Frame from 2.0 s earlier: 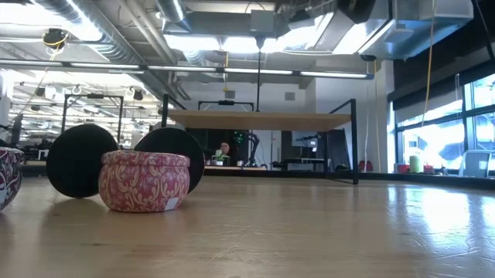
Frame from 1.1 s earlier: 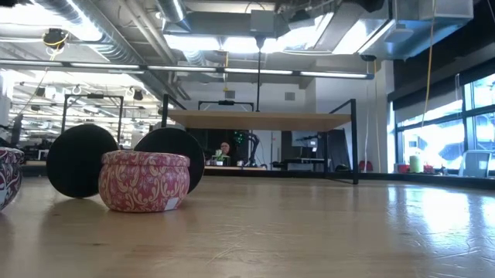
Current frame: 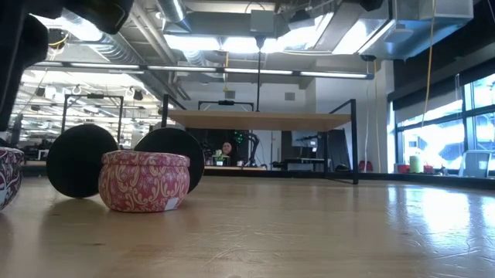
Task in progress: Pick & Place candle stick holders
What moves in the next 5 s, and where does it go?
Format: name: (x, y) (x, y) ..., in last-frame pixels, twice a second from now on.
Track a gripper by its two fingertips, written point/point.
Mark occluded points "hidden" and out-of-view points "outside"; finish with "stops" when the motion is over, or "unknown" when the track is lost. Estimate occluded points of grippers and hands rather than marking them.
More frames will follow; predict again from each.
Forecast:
dark purple patterned candle tin: (5, 178) (2, 176) hidden hidden hidden hidden hidden (35, 31) (122, 33) (195, 53) (190, 82)
robot's left gripper: outside outside outside outside outside outside outside outside (164, 41)/(192, 1) (199, 72)/(218, 61) (187, 93)/(198, 87)

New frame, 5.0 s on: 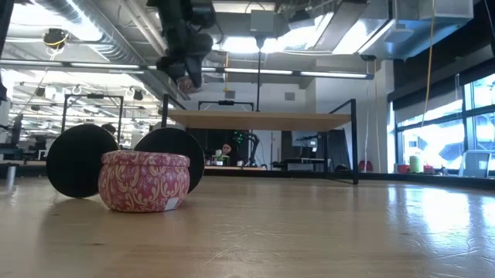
dark purple patterned candle tin: (189, 83) (194, 90) (199, 97) (200, 98) (200, 99) (199, 102) (199, 105) stops
robot's left gripper: (186, 94)/(197, 88) (197, 105)/(206, 101) (198, 105)/(206, 102) (197, 107)/(204, 104) (197, 107)/(204, 104) (197, 107)/(204, 104) (197, 107)/(204, 105) (197, 107)/(204, 105) (198, 106)/(205, 104) (201, 104)/(209, 104) (206, 103)/(215, 102)

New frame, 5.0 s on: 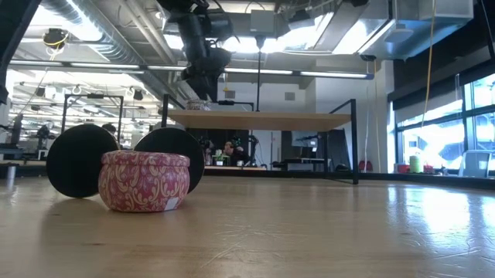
robot's left gripper: (207, 103)/(216, 102) (213, 91)/(223, 88) (221, 47)/(227, 24) outside outside outside outside/(9, 18) (54, 90)/(103, 70) (130, 122)/(169, 98) (165, 137)/(203, 113) (147, 143)/(183, 121)

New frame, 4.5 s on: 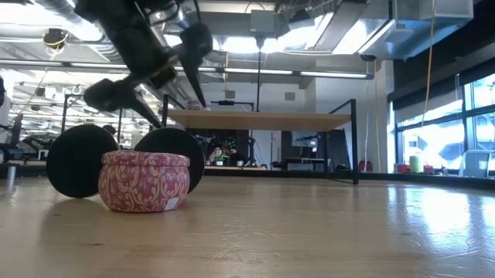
gold candlestick holder with black base: (169, 162) (169, 162) (169, 162) (169, 162) (171, 162) (175, 163) (180, 157) (190, 125) (199, 89) (204, 47) (203, 40)
gold candlestick holder with black base: (85, 161) (85, 161) (85, 161) (85, 161) (85, 161) (85, 161) (92, 162) (127, 166) (155, 168) (170, 169) (176, 169)
robot's left gripper: (165, 134)/(203, 110) (148, 142)/(184, 120) (146, 158)/(183, 139) (145, 169)/(181, 153) (152, 168)/(176, 158) (156, 168)/(176, 159) (160, 191)/(179, 184) (191, 165)/(192, 165) (237, 82)/(237, 81) (210, 31)/(211, 31) (210, 28)/(210, 28)

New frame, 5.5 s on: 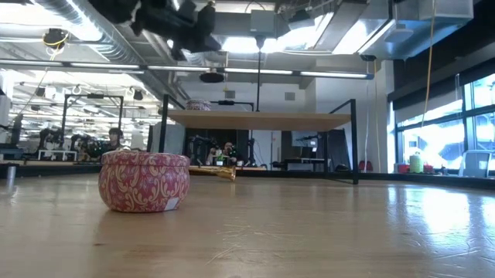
gold candlestick holder with black base: (212, 48) (215, 68) (212, 72) (211, 72) (208, 74) (207, 75) (207, 77) (207, 78) (207, 80) stops
robot's left gripper: (222, 47)/(222, 47) (224, 73)/(224, 73) (220, 76)/(221, 76) (218, 75)/(218, 75) (216, 77)/(216, 77) (215, 81)/(215, 81) (214, 83)/(214, 83) (216, 86)/(216, 86) (215, 91)/(215, 90) (214, 92)/(215, 91) (209, 96)/(211, 94)

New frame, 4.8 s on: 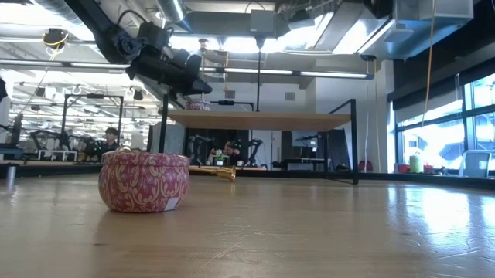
robot's left gripper: (211, 91)/(212, 90) (210, 98)/(212, 96) (206, 96)/(210, 93) (204, 99)/(208, 95) (197, 93)/(201, 90) (180, 92)/(184, 88) (173, 59)/(176, 52) (173, 24)/(173, 9) outside outside outside

